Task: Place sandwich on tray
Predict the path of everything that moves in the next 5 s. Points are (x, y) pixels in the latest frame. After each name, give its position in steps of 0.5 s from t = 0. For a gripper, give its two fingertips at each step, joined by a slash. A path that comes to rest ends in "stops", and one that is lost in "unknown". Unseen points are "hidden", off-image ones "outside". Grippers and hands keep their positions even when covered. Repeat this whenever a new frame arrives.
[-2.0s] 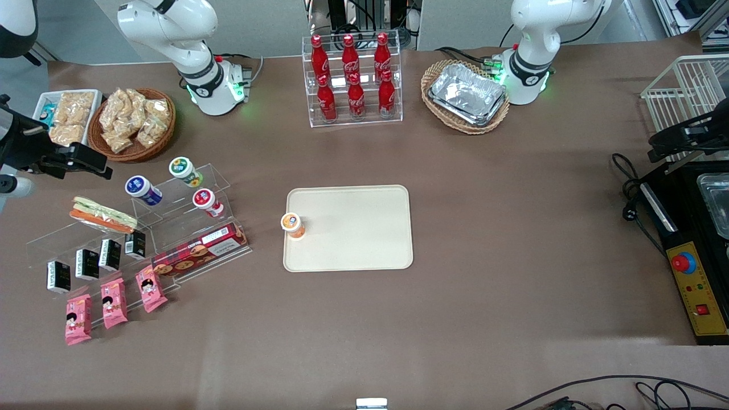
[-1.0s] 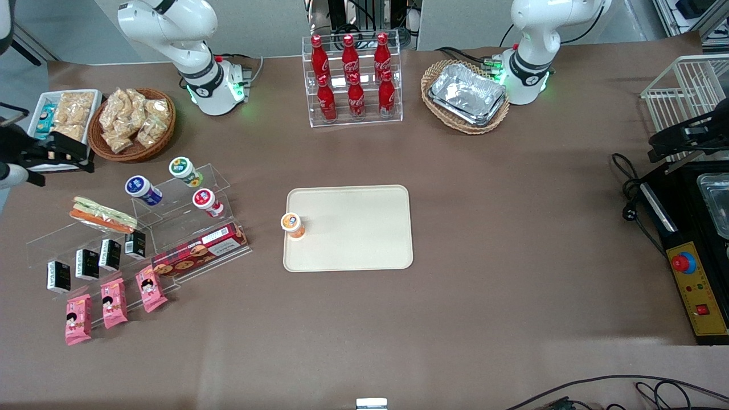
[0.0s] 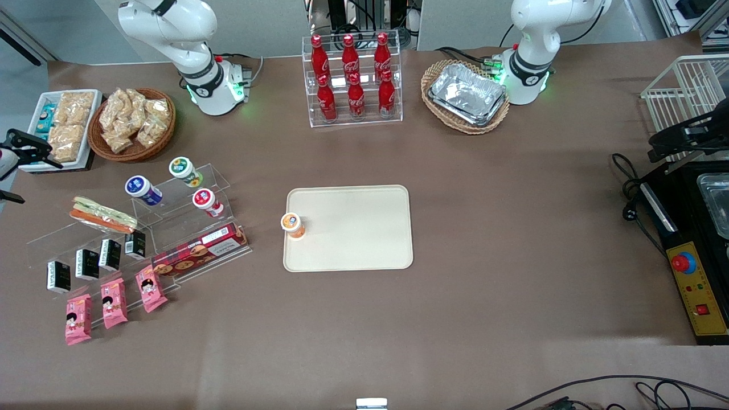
wrapped sandwich: (102, 214) (102, 214) (102, 214) (102, 214) (102, 214) (102, 214) (102, 214) (102, 215) (91, 218) (66, 211) (91, 198)
gripper: (25, 197)/(60, 166) (37, 209)/(67, 178) (50, 221)/(77, 190) (53, 227)/(79, 196) (70, 225)/(93, 196) (75, 225)/(98, 197) (80, 226)/(103, 199) (89, 220)/(100, 206) (82, 221)/(92, 210) (51, 209)/(58, 201) (76, 192)/(85, 185)

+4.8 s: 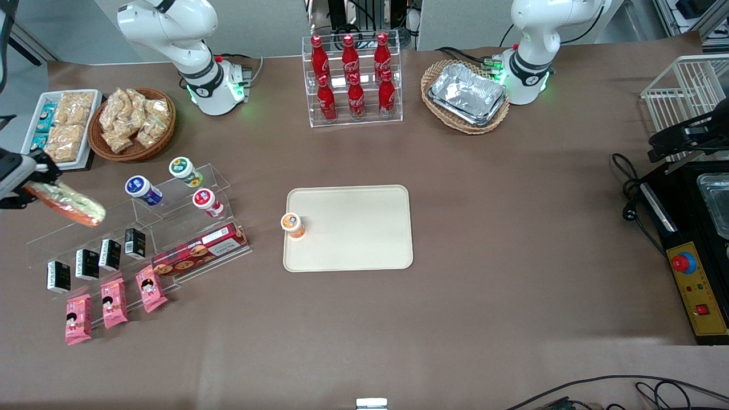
wrapped sandwich: (67, 202) (139, 190) (235, 170) (286, 189) (329, 209) (339, 224) (341, 238) (345, 243) stops
gripper: (56, 199)/(65, 191) (124, 182)/(134, 176) (222, 152)/(232, 150) (283, 169)/(292, 172) (338, 199)/(344, 205) (345, 217)/(347, 225) (342, 234)/(342, 242) (351, 242)/(351, 249) (354, 242)/(354, 249) (352, 233)/(353, 258) (353, 232)/(353, 261)

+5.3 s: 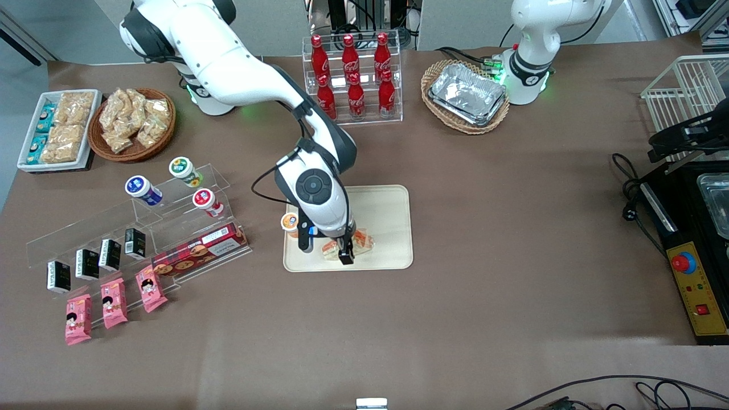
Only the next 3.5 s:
gripper: (350, 228)/(351, 258) (335, 210)/(342, 242) (317, 203)/(331, 234) (290, 189)/(319, 211) (210, 189)/(248, 198) (133, 204)/(173, 204) (90, 204)/(135, 204) (46, 208)/(91, 204)

